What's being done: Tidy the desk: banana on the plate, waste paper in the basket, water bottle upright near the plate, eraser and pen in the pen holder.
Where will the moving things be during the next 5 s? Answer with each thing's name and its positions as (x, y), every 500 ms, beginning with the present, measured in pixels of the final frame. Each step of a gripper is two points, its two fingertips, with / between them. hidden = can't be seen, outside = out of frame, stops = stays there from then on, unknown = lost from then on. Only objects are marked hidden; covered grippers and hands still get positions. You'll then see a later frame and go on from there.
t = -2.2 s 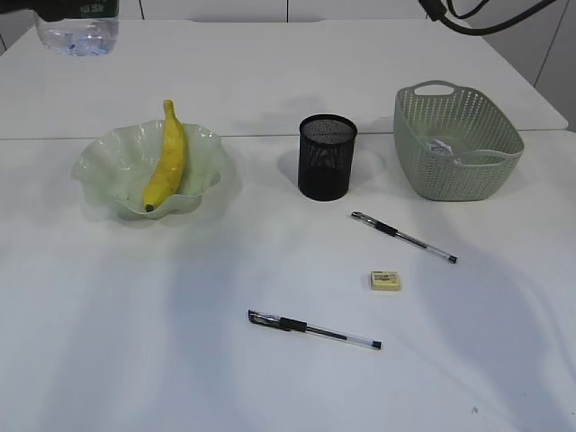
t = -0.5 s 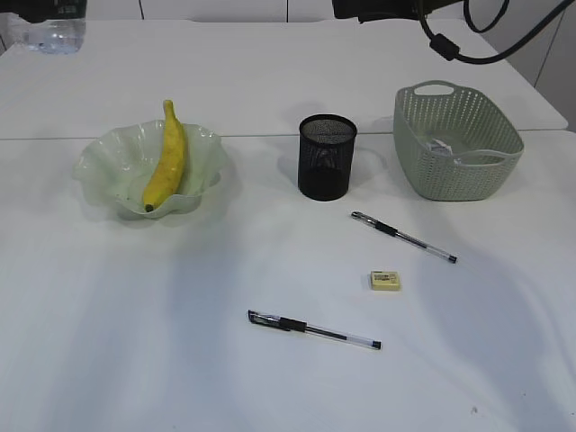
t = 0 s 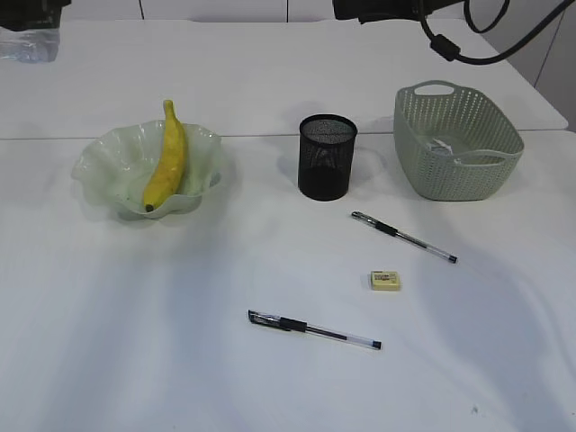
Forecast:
clear water bottle with green label: (28, 29) (30, 29) (32, 33) (45, 44) (61, 61) (47, 80) (43, 114) (44, 164) (44, 206) (41, 209) (53, 212)
robot's left gripper: outside outside outside (50, 12)/(80, 18) (82, 37)/(109, 47) (64, 73)/(88, 82) (62, 120)/(87, 134) (55, 187)/(81, 201) (57, 215)/(84, 227) (51, 220)/(78, 229) (62, 222)/(88, 230)

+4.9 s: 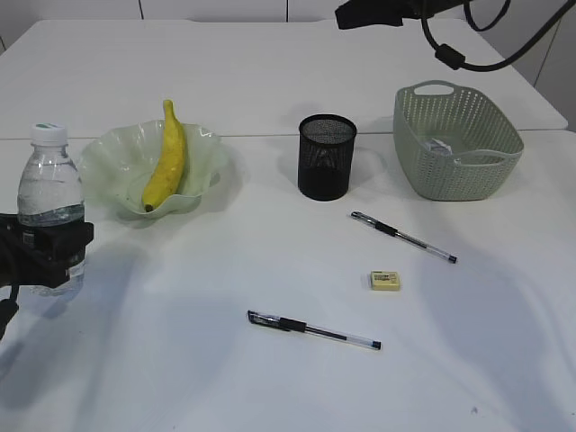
clear water bottle with green label: (52, 215) (57, 198) (43, 178) (28, 164) (24, 174) (21, 183) (20, 182) (19, 181) (16, 183) stops
robot's left gripper: (61, 224)/(88, 232) (68, 204)/(94, 212) (47, 196)/(74, 201) (28, 167)/(57, 170) (7, 191)/(37, 193) (19, 186)/(47, 188) (18, 186)/(45, 187) (23, 185)/(51, 187) (5, 186)/(33, 185) (1, 186)/(29, 184) outside/(26, 178)

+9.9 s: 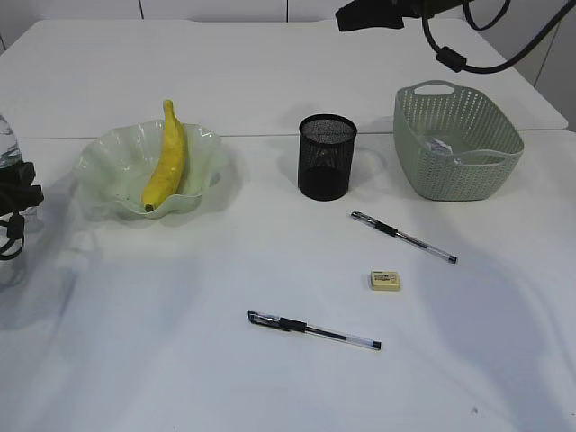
robot's left gripper: outside/(26, 169) outside/(28, 169) (4, 171)/(34, 170) (3, 171)/(34, 170) outside/(32, 170) outside/(32, 170) outside/(31, 170) outside/(31, 170) outside/(30, 170) outside/(28, 169) outside/(22, 143)

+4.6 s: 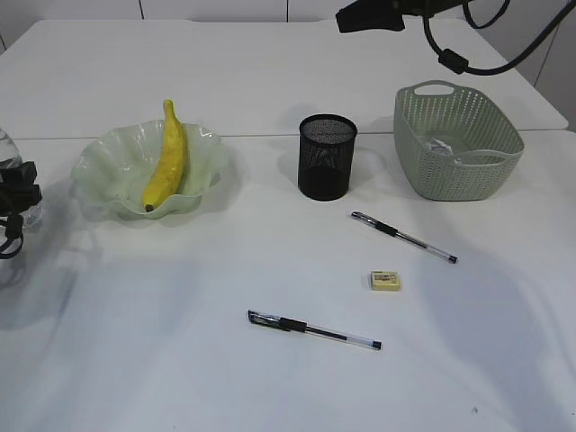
robot's left gripper: outside/(28, 169) outside/(20, 140) outside/(13, 120) outside/(8, 112) outside outside outside outside outside outside outside
robot's right gripper: (344, 24)/(360, 13) (344, 24)/(360, 13) (340, 14)/(356, 5) (340, 13)/(355, 5) (339, 13)/(356, 5) (339, 12)/(356, 6) (339, 11)/(356, 7) (339, 9)/(358, 14) outside outside outside

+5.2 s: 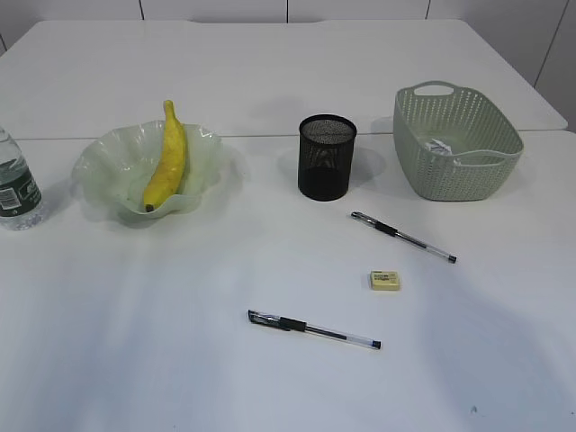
robot's right gripper: outside outside outside outside outside outside outside (569, 101)/outside (549, 130)/outside (531, 160)/(564, 129) (511, 181)/(533, 145)

